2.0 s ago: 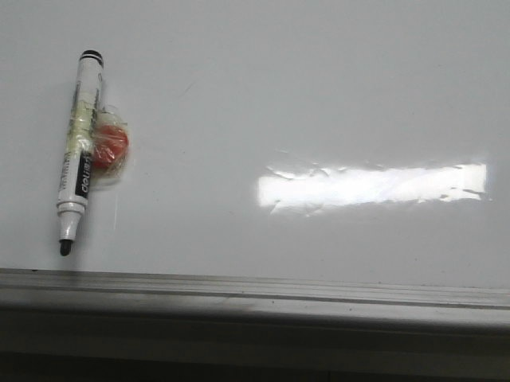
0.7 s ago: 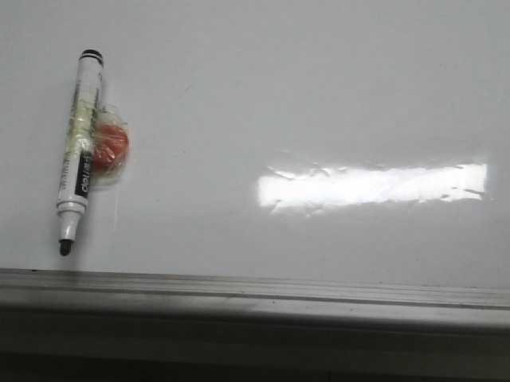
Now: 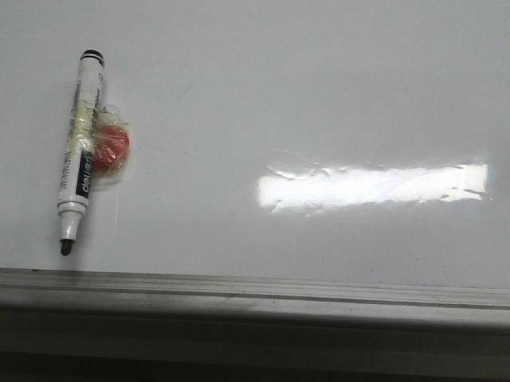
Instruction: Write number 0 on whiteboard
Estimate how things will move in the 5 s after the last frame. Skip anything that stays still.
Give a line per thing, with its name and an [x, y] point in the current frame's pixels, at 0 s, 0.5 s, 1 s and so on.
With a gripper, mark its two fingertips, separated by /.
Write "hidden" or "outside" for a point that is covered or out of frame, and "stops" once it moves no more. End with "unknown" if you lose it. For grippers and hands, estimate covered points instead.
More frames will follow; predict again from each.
white marker with taped red magnet: [83, 147] [83, 147] [83, 147] [86, 147] [115, 83] [128, 42] [118, 45] [112, 46] [112, 45] [105, 54] [98, 53]
left black gripper: outside outside [78, 155]/[28, 171] [91, 186]/[51, 191] [117, 148]/[87, 145] [119, 117]/[96, 110] [100, 120]/[80, 111] [88, 123]/[70, 111] [86, 122]/[68, 111] [77, 132]/[61, 120] [71, 131]/[55, 120]
right black gripper: outside outside outside outside outside outside outside [84, 55]/[132, 46] [78, 80]/[122, 65] [69, 75]/[114, 67] [62, 50]/[106, 55]

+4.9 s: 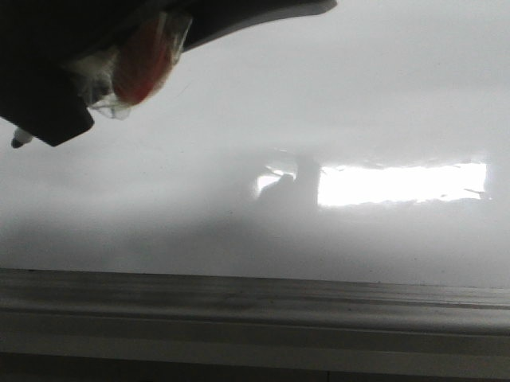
white marker with taped red magnet: [102, 56] [84, 42] [142, 9] hidden [470, 0] [416, 0] [385, 0] [355, 3] [344, 34] [390, 52] [415, 25]
left black gripper: [74, 135]/[57, 123] [61, 119]/[45, 108] outside outside outside outside outside outside outside outside outside
right black gripper: [61, 53]/[108, 57] [67, 38]/[102, 46] outside outside outside outside outside [343, 2]/[355, 4] [336, 32]/[349, 35] [384, 51]/[397, 53] [410, 24]/[422, 26]

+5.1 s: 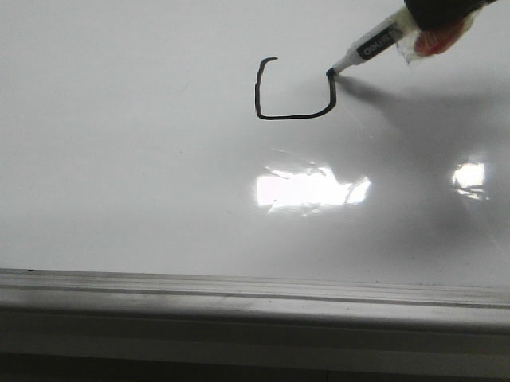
white marker with taped red magnet: [418, 17] [375, 20] [333, 23] hidden hidden [143, 0] hidden hidden hidden hidden hidden
right black gripper: [414, 17]/[425, 19] [371, 19]/[382, 22] [328, 22]/[340, 25] outside outside outside outside outside outside outside outside

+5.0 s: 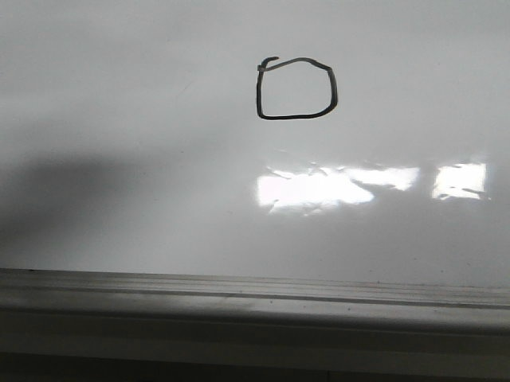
white marker with taped red magnet: hidden hidden [130, 0] [132, 0] [159, 25] [163, 25] stops
left black gripper: outside [162, 27]/[144, 35] [168, 58]/[149, 72] [170, 55]/[151, 70] [192, 35]/[146, 64] [158, 4]/[104, 23] outside outside outside outside outside

